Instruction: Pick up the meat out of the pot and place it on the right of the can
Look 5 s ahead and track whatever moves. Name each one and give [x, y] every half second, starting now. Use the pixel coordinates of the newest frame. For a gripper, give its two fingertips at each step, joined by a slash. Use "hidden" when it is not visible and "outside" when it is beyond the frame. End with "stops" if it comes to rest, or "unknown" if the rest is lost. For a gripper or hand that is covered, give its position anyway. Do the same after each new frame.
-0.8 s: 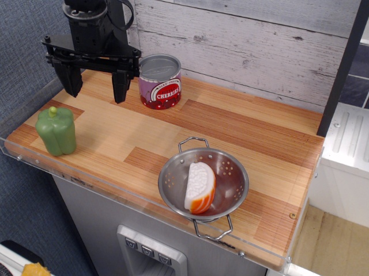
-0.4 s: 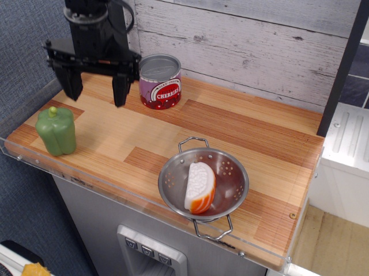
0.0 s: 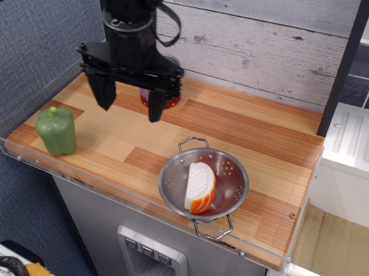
orange and white salmon sushi: [200, 188] [200, 188] [200, 188] [200, 188] [195, 176] [189, 162] [191, 138] [204, 105] [207, 108] stops
black two-finger gripper: [106, 110]/[154, 121] [149, 149]/[198, 163] [168, 175]/[215, 191] [176, 192]/[222, 208] [174, 184]/[216, 198] [170, 171]/[207, 183] [174, 148]/[208, 156] [187, 114]/[219, 121] [192, 117]/[221, 123] [190, 120]/[220, 125] [187, 118]/[223, 126]

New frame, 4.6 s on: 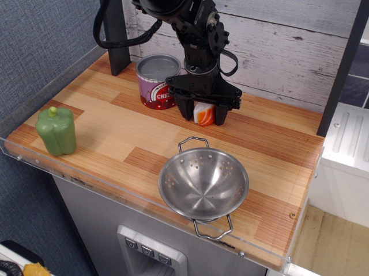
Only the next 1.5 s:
black two-finger gripper: [188, 120]/[219, 125] [187, 117]/[224, 126] [185, 115]/[230, 127] [184, 113]/[235, 128]

